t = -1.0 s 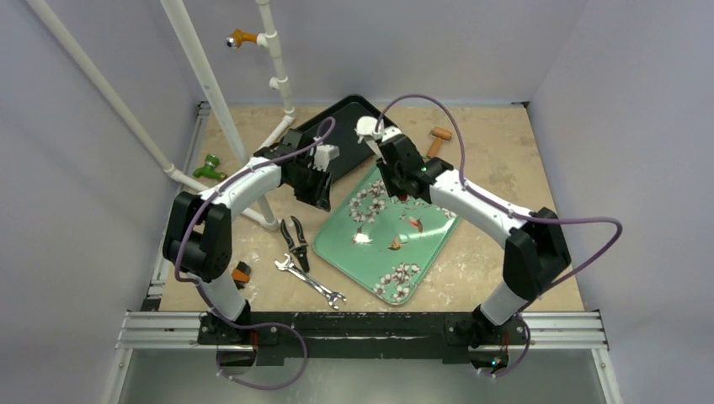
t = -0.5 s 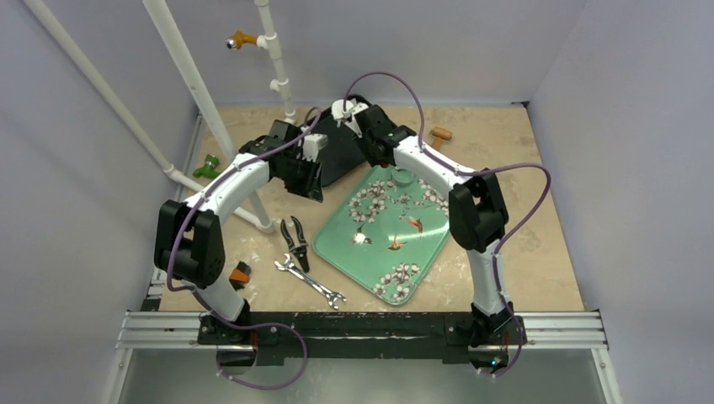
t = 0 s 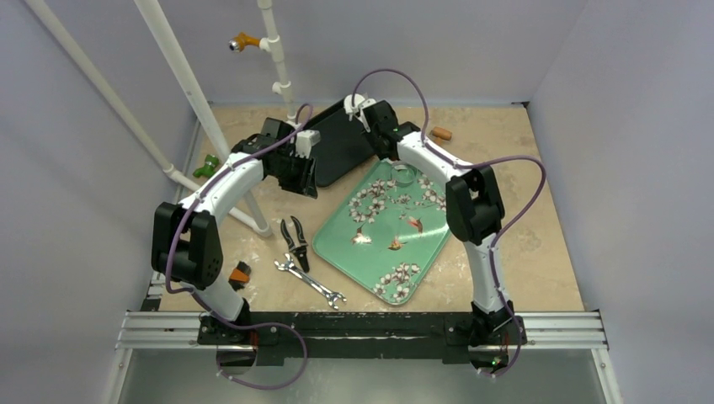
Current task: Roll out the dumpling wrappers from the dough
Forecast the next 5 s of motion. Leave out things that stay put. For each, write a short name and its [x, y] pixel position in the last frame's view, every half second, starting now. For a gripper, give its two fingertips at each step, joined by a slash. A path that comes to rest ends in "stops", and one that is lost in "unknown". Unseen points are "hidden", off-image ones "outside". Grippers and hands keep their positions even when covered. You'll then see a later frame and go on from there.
white dough wrapper: [354, 104] [338, 126] [329, 141] stops
metal spatula with orange handle: [374, 132] [361, 149] [355, 156] [365, 146] [357, 146] [356, 161] [353, 162] [358, 158] [357, 159] [355, 159] [353, 164]
green floral tray: [387, 231] [393, 229] [398, 228] [402, 230] stops
robot's right gripper: [384, 150]/[390, 146] [367, 169]/[371, 164] [381, 165]/[385, 160] [392, 154]/[395, 148] [369, 162]/[374, 157] [371, 179]/[375, 174] [367, 180]/[372, 175] [375, 175]/[380, 170] [374, 176]/[379, 171] [372, 180]/[377, 175] [370, 184]/[375, 179]

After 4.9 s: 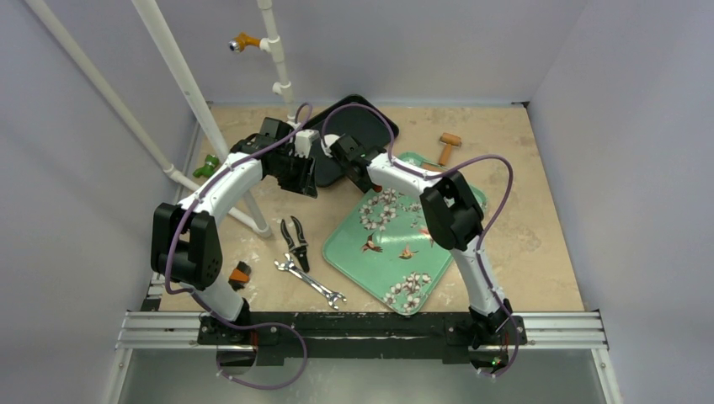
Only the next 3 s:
metal spatula with orange handle: [354, 165] [349, 157] [378, 147] [402, 220] [403, 233] stops
robot's left gripper: [308, 193]/[317, 195] [308, 193]/[317, 195] [309, 193]/[317, 196] [309, 197]/[317, 200] [311, 201]/[322, 205] [306, 192]/[318, 207] [303, 191]/[326, 212]
robot's right gripper: [370, 185]/[375, 179] [365, 177]/[370, 172] [382, 167]/[389, 163] [407, 251]/[414, 248] [398, 254]/[425, 247] [423, 180]/[458, 183] [466, 181]/[498, 196]

